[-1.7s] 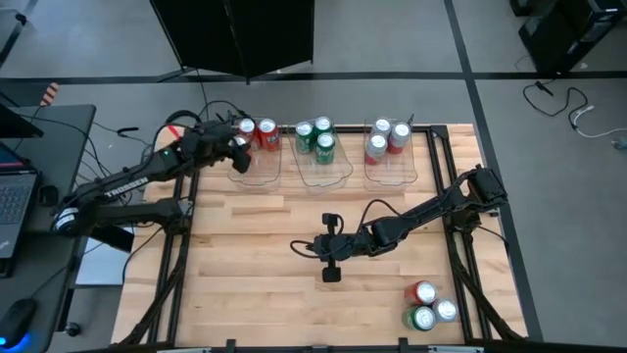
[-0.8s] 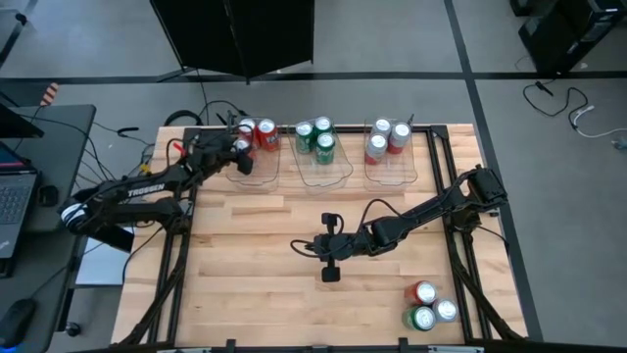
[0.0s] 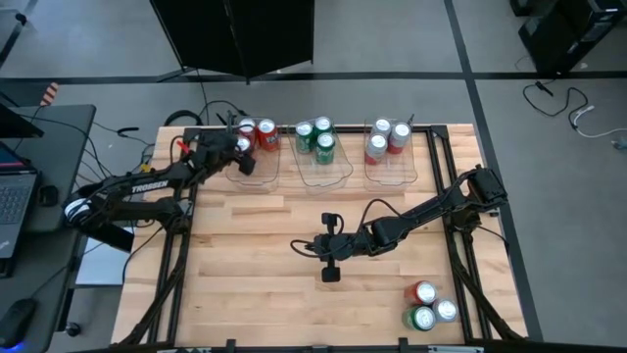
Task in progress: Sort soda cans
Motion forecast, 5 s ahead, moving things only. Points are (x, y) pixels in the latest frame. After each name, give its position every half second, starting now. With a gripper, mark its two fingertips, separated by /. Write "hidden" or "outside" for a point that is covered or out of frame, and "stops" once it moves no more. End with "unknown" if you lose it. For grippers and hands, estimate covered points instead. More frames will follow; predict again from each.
red soda can: (420, 293) (420, 293) (420, 293) (420, 293) (420, 293) hidden hidden hidden (319, 208) (311, 210) (304, 211)
robot's left gripper: (237, 138)/(254, 149) (243, 136)/(257, 150) (258, 184)/(257, 198) (262, 219)/(258, 230) (266, 229)/(261, 240) (266, 230)/(262, 241) (267, 230)/(262, 241) (265, 229)/(262, 239) (263, 233)/(262, 236) (260, 233)/(260, 233) (256, 231)/(256, 231)
robot's right gripper: (306, 249)/(306, 249) (307, 254)/(307, 254) (316, 265)/(316, 264) (362, 276)/(366, 267) (406, 289)/(420, 270) (416, 303)/(432, 285) (419, 306)/(434, 289) (393, 276)/(403, 260) (341, 222)/(348, 206) (315, 215)/(319, 198) (313, 220)/(316, 203)

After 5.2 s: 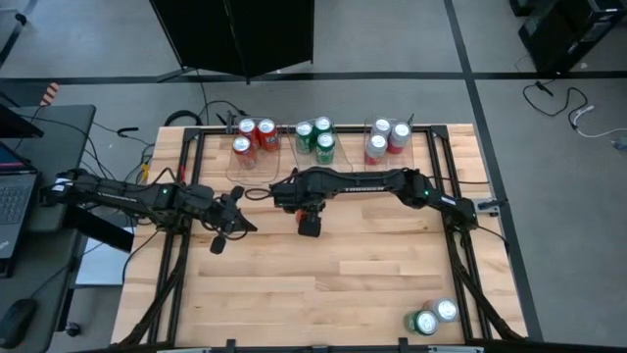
robot's left gripper: (256, 230)/(256, 230) (257, 230)/(256, 230) (257, 229)/(257, 230) (264, 221)/(264, 221) (276, 207)/(276, 207) (281, 209)/(280, 218) (289, 194)/(289, 215) (298, 194)/(300, 216) (302, 198)/(303, 219) (302, 200)/(303, 221) (298, 204)/(298, 219)
robot's right gripper: (311, 220)/(314, 203) (306, 224)/(309, 201) (313, 215)/(314, 197) (323, 209)/(323, 208) (337, 217)/(337, 217) (335, 224)/(335, 224) stops

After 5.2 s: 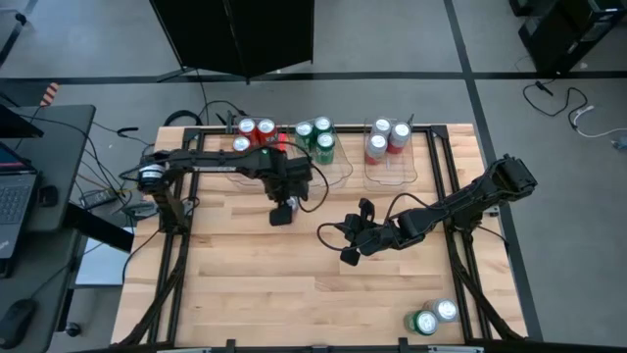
red soda can: (291, 208) (267, 157) (266, 147) (267, 150) stops
robot's left gripper: (288, 199)/(288, 215) (260, 156)/(269, 170) (257, 140)/(267, 151) (257, 144)/(268, 154) (258, 144)/(269, 155) (259, 143)/(270, 157) (256, 141)/(267, 155) (259, 132)/(270, 147) (278, 135)/(283, 146) (286, 196)/(285, 200) (283, 220)/(281, 225)
robot's right gripper: (335, 227)/(335, 227) (335, 227)/(335, 227) (334, 227)/(334, 227) (334, 227)/(334, 227) (334, 227)/(334, 227) (334, 228)/(334, 228) (334, 229)/(334, 229) (333, 229)/(333, 229) (328, 238)/(329, 232) (360, 273)/(361, 268) (406, 308)/(420, 297)

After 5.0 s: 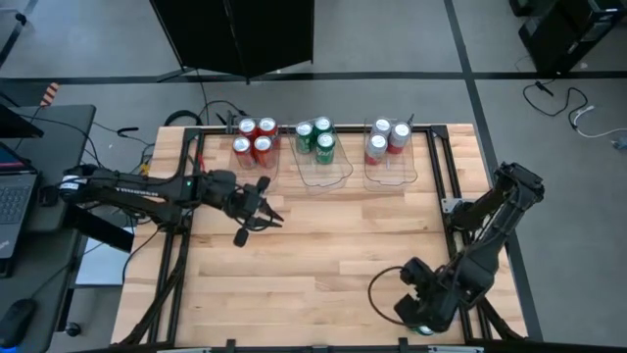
green soda can: (421, 322) (420, 322) (419, 323) hidden (338, 233) (325, 194) (311, 155) (306, 148) stops
robot's left gripper: (283, 220)/(281, 225) (283, 223)/(281, 228) (283, 225)/(282, 229) (283, 223)/(282, 223) (272, 212)/(272, 212) (271, 212)/(271, 212) (271, 201)/(271, 201) (270, 194)/(270, 194) (269, 196)/(269, 196) stops
robot's right gripper: (406, 308)/(420, 297) (416, 333)/(427, 310) (425, 336)/(432, 318) (394, 304)/(399, 286) (341, 237)/(346, 221) (314, 172)/(321, 158) (311, 155)/(318, 142) (311, 156)/(317, 144) (304, 152)/(313, 135) (303, 152)/(309, 133) (338, 162)/(338, 161)

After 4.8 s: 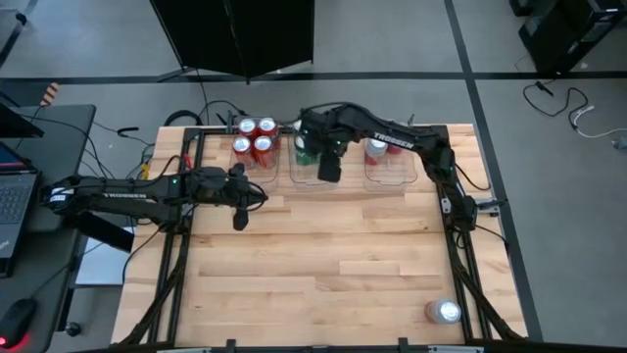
clear plastic bin: (315, 155) (315, 155) (307, 155) (301, 155) stops
robot's right gripper: (325, 163)/(327, 154) (343, 153)/(343, 153) (330, 160)/(330, 160) (325, 156)/(325, 156) (350, 180)/(350, 180) (403, 245)/(405, 243) (423, 307)/(441, 295) (438, 324)/(464, 313) (438, 316)/(463, 305) (424, 303)/(441, 292) (394, 219)/(410, 208)

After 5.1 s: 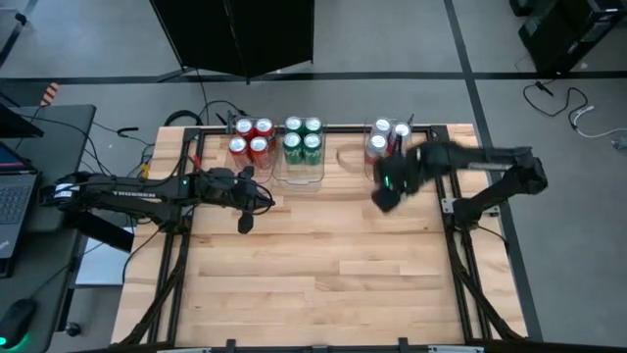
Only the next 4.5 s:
robot's right gripper: (389, 202)/(404, 191) (396, 154)/(411, 144) (390, 150)/(404, 139) (390, 155)/(403, 145) (388, 158)/(406, 144) (390, 155)/(405, 142) (387, 155)/(403, 141) (390, 161)/(404, 147) (382, 179)/(383, 177) (379, 186)/(380, 186)

